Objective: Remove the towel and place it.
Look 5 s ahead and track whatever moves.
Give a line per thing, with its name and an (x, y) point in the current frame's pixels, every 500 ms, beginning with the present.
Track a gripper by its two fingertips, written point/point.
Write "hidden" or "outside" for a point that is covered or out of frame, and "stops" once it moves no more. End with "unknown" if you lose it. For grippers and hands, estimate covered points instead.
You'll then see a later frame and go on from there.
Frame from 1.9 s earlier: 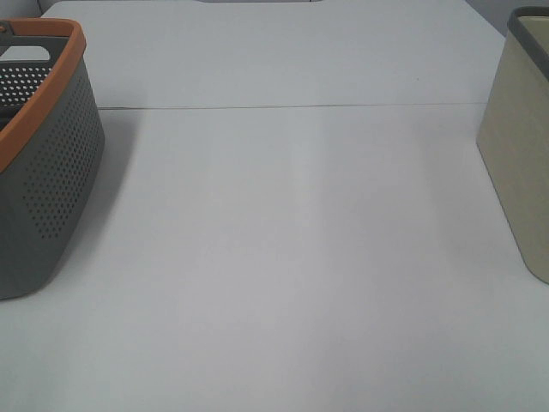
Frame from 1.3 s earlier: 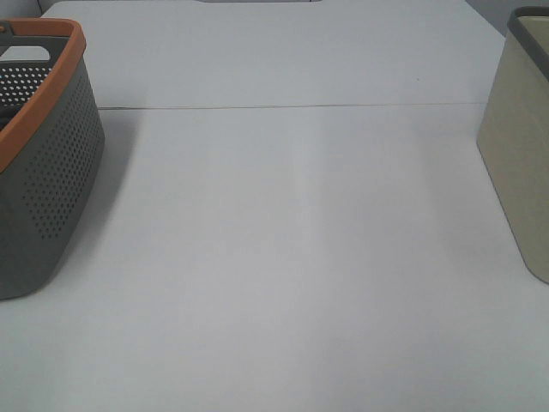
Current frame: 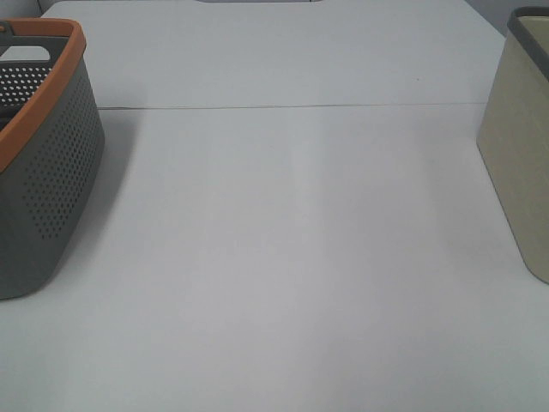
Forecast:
dark gray towel: (5, 118) (5, 118) (5, 118) (5, 118) (5, 118) (5, 118) (5, 118) (5, 118) (5, 118) (6, 114) (7, 99)

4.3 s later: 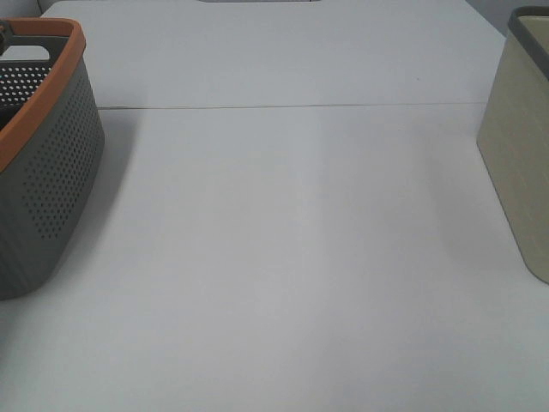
dark gray towel: (5, 118) (7, 104) (8, 89) (78, 71) (157, 52) (238, 36) (279, 57) (303, 75) (322, 90) (303, 86) (285, 82)
right gripper: outside outside outside outside outside (511, 117)/(517, 84) (442, 76)/(447, 43) (380, 63)/(383, 31) (323, 51)/(325, 21) (295, 47)/(297, 21) (268, 43)/(269, 21)

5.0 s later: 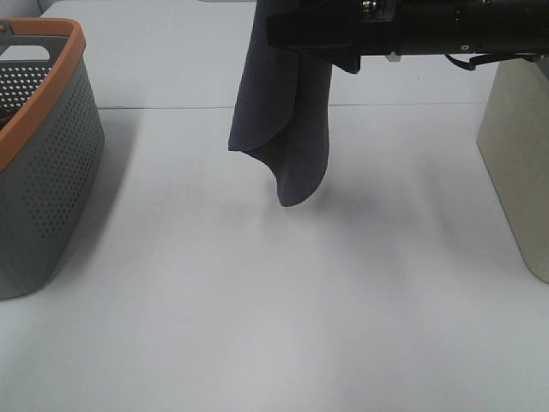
dark gray towel: (285, 82) (291, 78) (296, 74) (297, 76) (312, 90) (285, 95) (284, 98) (296, 99) (308, 105) (320, 112) (331, 119)
right gripper: (268, 43)/(269, 21) (256, 70)/(261, 52) (244, 97)/(253, 84) (244, 103)/(258, 92) (243, 118)/(266, 103) (215, 121)/(241, 102) (220, 155)/(241, 128) (231, 134)/(247, 116) (277, 135)/(287, 121) (331, 144)/(335, 133) (385, 153)/(383, 144)

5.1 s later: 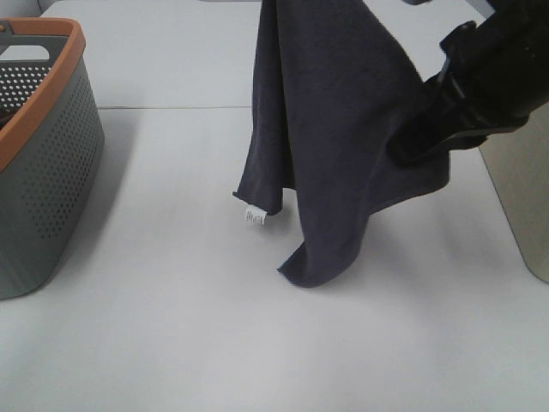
dark gray towel: (333, 120) (341, 82) (311, 60) (285, 43) (284, 77) (286, 138) (295, 158) (302, 98) (297, 71) (291, 46) (293, 57)
left gripper: outside outside outside outside (223, 50)/(228, 52) (213, 126)/(218, 127) (206, 131)/(212, 133) (218, 37)/(223, 39) outside outside (225, 27)/(230, 29)
right gripper: (392, 154)/(389, 146) (436, 55)/(432, 49) (405, 29)/(401, 24) outside (349, 113)/(344, 109) (344, 188)/(337, 184) (372, 196)/(366, 193) (363, 77)/(358, 73) outside outside (358, 56)/(353, 51)

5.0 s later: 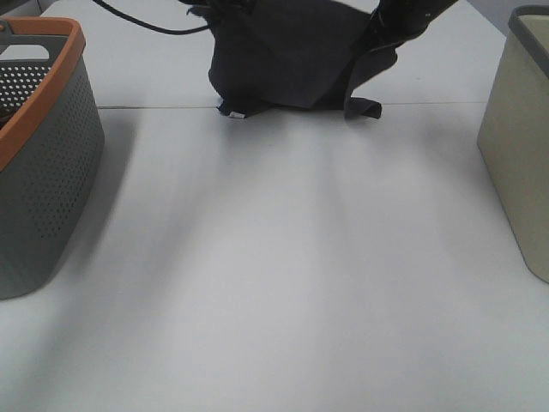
dark gray towel: (293, 57) (300, 127) (303, 158) (310, 192) (318, 217) (321, 223) stops
left gripper: (225, 27)/(230, 29) (208, 107)/(214, 109) (204, 168)/(210, 169) (198, 222)/(204, 223) (193, 245)/(213, 254) (173, 216)/(230, 244) (156, 139)/(225, 167) (112, 58)/(190, 87) outside outside outside
right gripper: (358, 56)/(353, 51) (387, 137)/(381, 134) (399, 182)/(392, 180) (411, 240)/(405, 238) (422, 272)/(402, 270) (457, 228)/(401, 227) (493, 120)/(449, 113) (522, 39)/(513, 21) outside outside outside

